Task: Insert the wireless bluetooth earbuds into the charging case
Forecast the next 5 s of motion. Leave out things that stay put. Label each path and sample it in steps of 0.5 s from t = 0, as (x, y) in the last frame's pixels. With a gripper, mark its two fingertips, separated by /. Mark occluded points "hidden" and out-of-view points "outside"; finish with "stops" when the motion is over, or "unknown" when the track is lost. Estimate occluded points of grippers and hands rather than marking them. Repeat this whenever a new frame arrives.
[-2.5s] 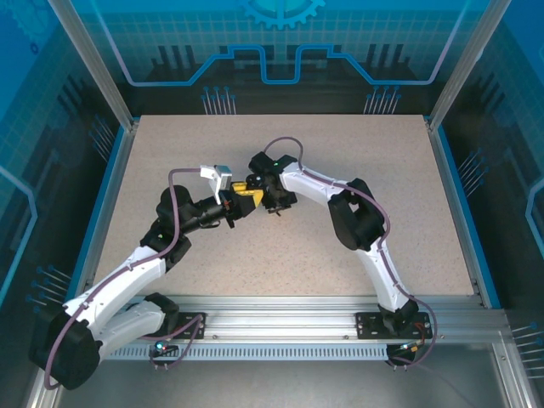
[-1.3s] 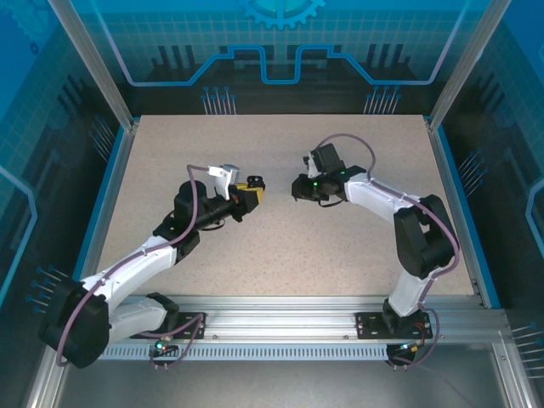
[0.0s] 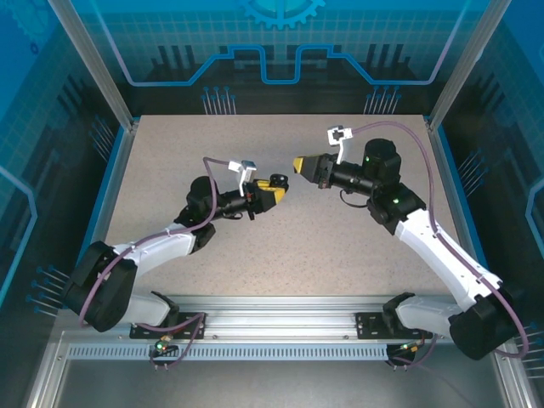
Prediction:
black round charging case: (279, 183) (287, 176) (289, 172) (288, 171) (288, 171) (288, 171) (288, 170) (288, 171) (289, 173) (291, 176) (292, 178)
robot's left gripper: (281, 188)/(283, 191) (292, 180)/(294, 184) (294, 177)/(296, 182) (293, 175)/(295, 179) (294, 175)/(296, 179) (294, 174)/(296, 178) (293, 174)/(296, 178) (292, 174)/(295, 179) (292, 178)/(295, 182) (293, 180)/(295, 185) (294, 183)/(296, 188)
robot's right gripper: (296, 161)/(299, 160) (288, 165)/(291, 163) (291, 163)/(294, 161) (292, 163)/(296, 161) (291, 163)/(295, 161) (290, 164)/(294, 162) (289, 165)/(296, 162) (291, 167)/(298, 164) (295, 169)/(302, 165) (301, 169)/(310, 164) (298, 180)/(305, 174)

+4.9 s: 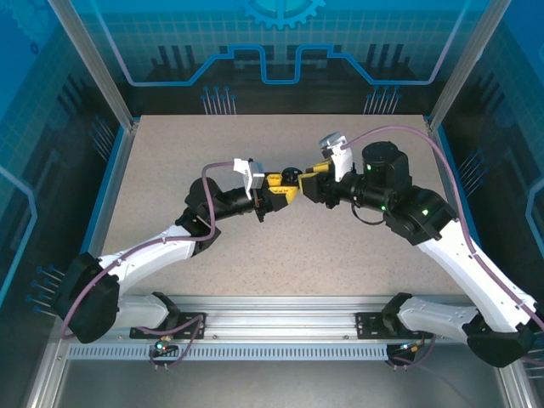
black round charging case: (292, 178) (292, 179) (292, 181) (292, 183) (294, 187) (297, 192) (300, 194) (295, 180) (293, 181) hidden hidden
black wireless earbud: (292, 180) (292, 182) hidden (292, 185) (296, 189) (298, 194) hidden hidden hidden hidden hidden
robot's left gripper: (294, 182)/(296, 188) (295, 185)/(297, 190) (295, 186)/(297, 192) (296, 187)/(297, 193) (296, 192)/(297, 197) (299, 198)/(300, 204) (303, 194)/(303, 200) (300, 182)/(301, 186) (294, 181)/(297, 182) (289, 208)/(293, 208) (287, 216)/(291, 215)
robot's right gripper: (300, 178)/(308, 172) (294, 179)/(299, 175) (290, 181)/(294, 177) (291, 183)/(300, 175) (317, 172)/(327, 168) (305, 179)/(313, 175) (303, 182)/(311, 178) (320, 177)/(331, 173) (333, 176)/(345, 174) stops

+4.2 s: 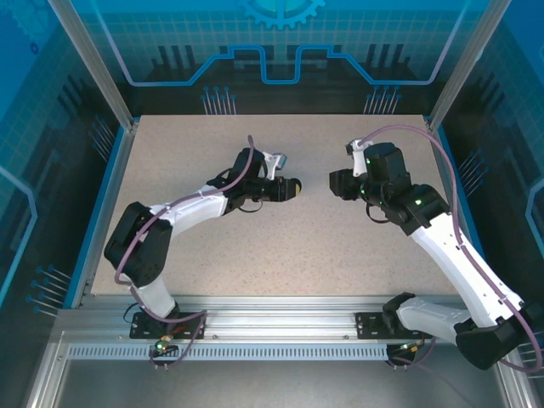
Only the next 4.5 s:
black round charging case: (294, 185) hidden hidden hidden (283, 213) stops
robot's left gripper: (293, 191)/(297, 191) (287, 213)/(292, 212) (285, 218)/(290, 218) (278, 218)/(292, 216) (257, 215)/(274, 215) (224, 195)/(242, 198) (193, 191)/(215, 192) (180, 194)/(204, 194) (179, 190)/(208, 190) (183, 190)/(210, 191)
robot's right gripper: (334, 177)/(346, 174) (335, 177)/(347, 175) (335, 177)/(348, 175) (337, 177)/(349, 175) (344, 182)/(358, 181) (365, 194)/(382, 193) (385, 198)/(404, 201) (378, 196)/(398, 198) (366, 192)/(387, 191) (355, 193)/(380, 190)

